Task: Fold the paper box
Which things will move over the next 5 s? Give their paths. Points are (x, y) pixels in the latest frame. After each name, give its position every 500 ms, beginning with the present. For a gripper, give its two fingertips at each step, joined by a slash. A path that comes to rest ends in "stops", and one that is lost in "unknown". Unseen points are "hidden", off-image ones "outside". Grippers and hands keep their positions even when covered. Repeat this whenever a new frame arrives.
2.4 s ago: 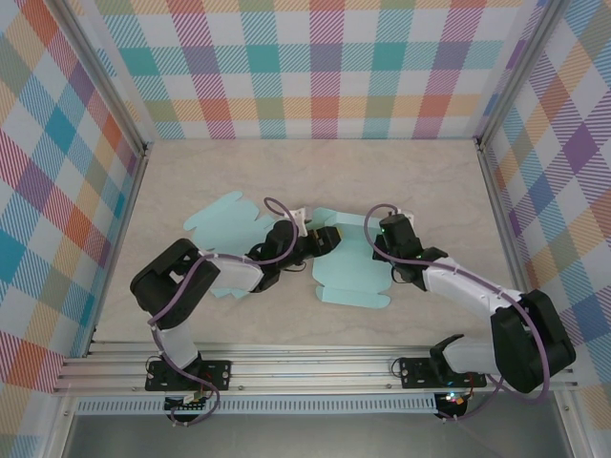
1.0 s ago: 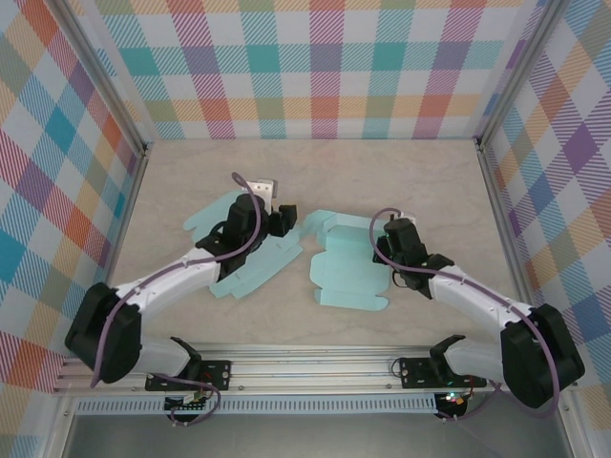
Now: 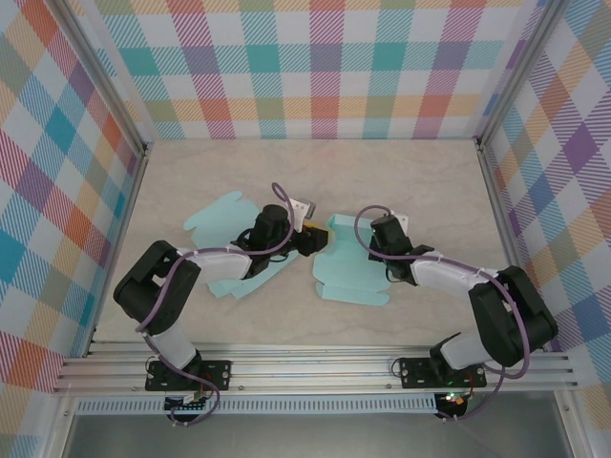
light blue paper box: (352, 260) (351, 260) (347, 257) (336, 254) (330, 254) (333, 259) (332, 262) (333, 264) (338, 268) (350, 272) (353, 269)
robot's left gripper: (319, 229)/(329, 233) (324, 236)/(332, 241) (325, 231)/(329, 234) (320, 225)/(321, 225) (305, 219)/(305, 219) (316, 220)/(323, 223) (318, 219)/(320, 220) (306, 217)/(315, 218) (306, 221)/(332, 230) (285, 219)/(316, 226) (278, 217)/(307, 219)
robot's right gripper: (382, 243)/(384, 243) (380, 243)/(382, 243) (377, 243)/(379, 243) (368, 245)/(370, 245) (354, 244)/(356, 244) (366, 249)/(368, 249) (367, 252)/(370, 252) (360, 251)/(362, 252) (372, 255)/(374, 255) (386, 255)/(388, 255) (378, 256)/(380, 256)

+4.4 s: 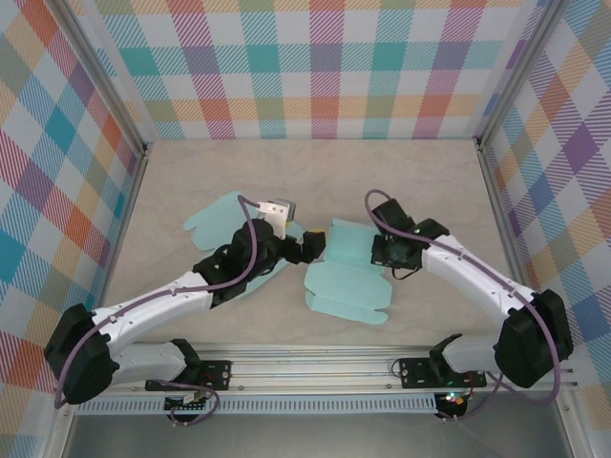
light blue paper box: (349, 272) (352, 270) (359, 260) (359, 253) (357, 248) (355, 248) (355, 248) (356, 251) (361, 252) (370, 249) (380, 245)
robot's left gripper: (289, 221)/(321, 230) (279, 218)/(309, 220) (277, 215)/(305, 216) (276, 215)/(304, 216) (263, 222)/(289, 217) (286, 209)/(303, 208) (316, 219)/(321, 220) (319, 231)/(322, 231) (329, 250)/(331, 251) (329, 258)/(331, 258) (349, 267)/(351, 267)
robot's right gripper: (384, 256)/(387, 256) (379, 260)/(381, 260) (382, 251)/(384, 251) (383, 250)/(385, 249) (370, 241)/(389, 235) (373, 207)/(406, 206) (384, 282)/(417, 289) (371, 290)/(388, 298) (373, 284)/(389, 294) (391, 254)/(406, 262) (414, 241)/(441, 253)

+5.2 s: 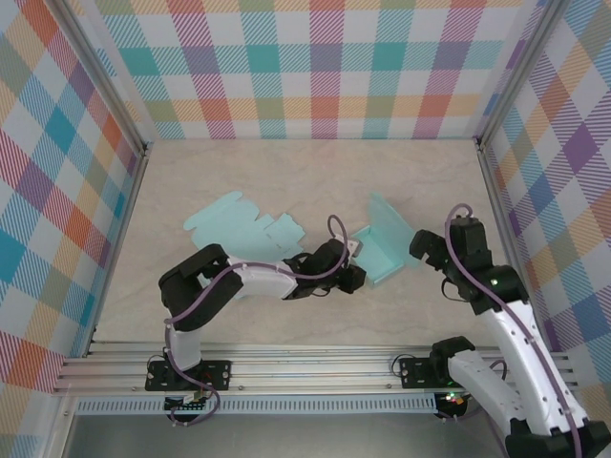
light blue paper box: (384, 244) (382, 244) (381, 244) (378, 240) (363, 233) (349, 232) (345, 233) stops
robot's left gripper: (358, 273)/(363, 274) (334, 215)/(354, 227) (340, 225)/(355, 237) (341, 230)/(351, 238) (326, 240)/(330, 241) (306, 250)/(317, 252) (284, 204)/(308, 209) (286, 210)/(305, 219) (301, 200)/(317, 211) (311, 203)/(319, 210) (317, 209)/(318, 210)
robot's right gripper: (421, 240)/(457, 256) (427, 248)/(462, 264) (423, 248)/(458, 264) (421, 247)/(456, 262) (418, 245)/(452, 260) (404, 243)/(437, 256) (389, 238)/(420, 244) (380, 229)/(409, 228) (371, 222)/(391, 218) (371, 220)/(382, 217) (374, 223)/(378, 222)

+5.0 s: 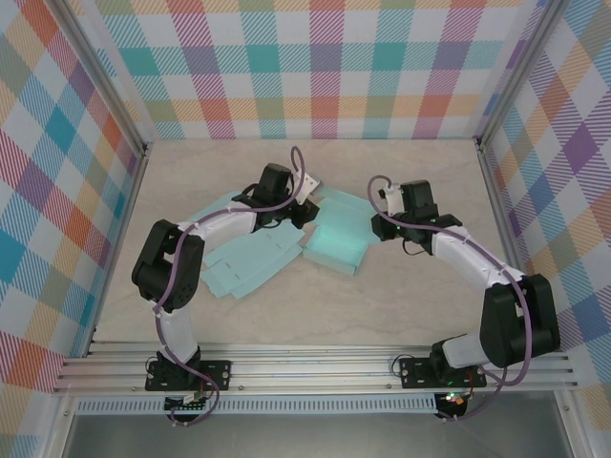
light blue paper box: (342, 230) (346, 227) (352, 219) (349, 220) (346, 216) (344, 216) (341, 221) (338, 226) (337, 233) stops
robot's left gripper: (317, 209)/(318, 210) (323, 209)/(323, 209) (329, 200)/(329, 200) (327, 207)/(327, 207) (324, 201)/(324, 201) (321, 204)/(322, 204) (318, 210)/(318, 210) (315, 217)/(315, 217) (300, 243)/(312, 242) (289, 247)/(309, 246) (254, 240)/(286, 237)
robot's right gripper: (374, 223)/(378, 222) (377, 218)/(378, 218) (382, 209)/(383, 209) (380, 212)/(381, 212) (378, 204)/(379, 204) (373, 204)/(374, 204) (368, 213)/(368, 213) (366, 221)/(366, 221) (367, 242)/(371, 243) (359, 249)/(376, 249) (361, 246)/(396, 245)

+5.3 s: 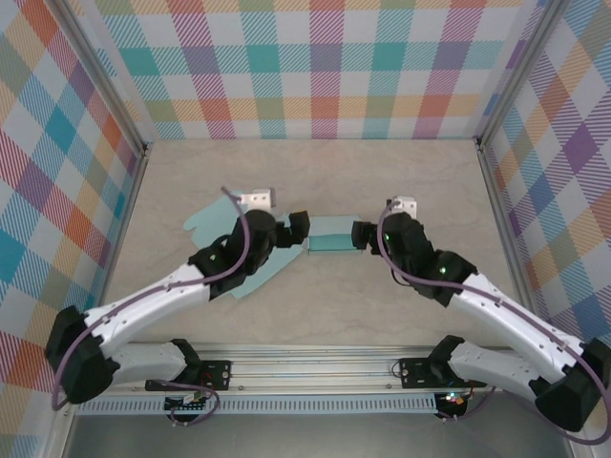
light blue paper box: (335, 235) (335, 237) (335, 239) (336, 242) (336, 242) (336, 242) (340, 234) (343, 229) (344, 227) stops
robot's left gripper: (263, 214)/(299, 213) (285, 211)/(316, 214) (287, 235)/(309, 237) (294, 238)/(310, 239) (283, 226)/(304, 227) (247, 230)/(274, 225) (234, 231)/(261, 225) (233, 231)/(260, 225) (231, 228)/(258, 222) stops
robot's right gripper: (362, 224)/(399, 226) (356, 216)/(390, 219) (352, 240)/(381, 242) (351, 244)/(375, 247) (333, 260)/(358, 247) (332, 277)/(352, 252) (329, 257)/(340, 242) (332, 247)/(334, 245) (328, 239)/(336, 227) (334, 260)/(347, 234) (332, 240)/(337, 229)

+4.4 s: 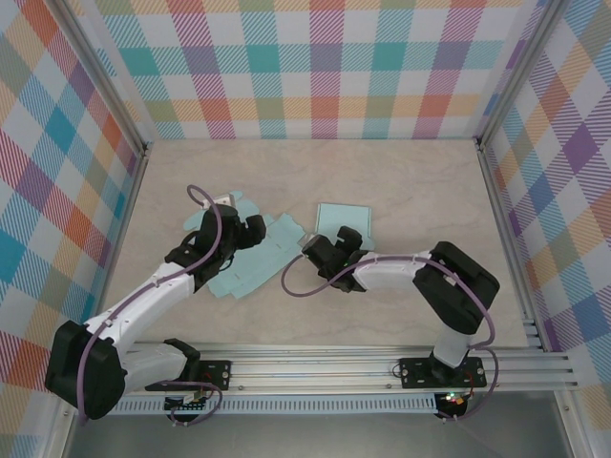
light blue paper box: (344, 227) (346, 223) (347, 221) hidden (342, 277) (339, 277) (338, 277) (338, 277) stops
robot's left gripper: (228, 228)/(256, 221) (227, 228)/(254, 222) (226, 227)/(254, 221) (240, 211)/(267, 216) (246, 206)/(270, 213) (260, 214)/(278, 221) (275, 220)/(288, 235) (293, 241)/(298, 258) (305, 241)/(309, 255) (310, 243)/(312, 252) (311, 244)/(311, 244)
robot's right gripper: (334, 260)/(347, 234) (332, 241)/(338, 229) (337, 228)/(338, 227) (334, 240)/(335, 239) (335, 260)/(335, 260) (329, 260)/(334, 251) (326, 246)/(340, 228) (360, 271)/(379, 266) (360, 282)/(380, 279) (364, 281)/(371, 279) (365, 271)/(366, 271)

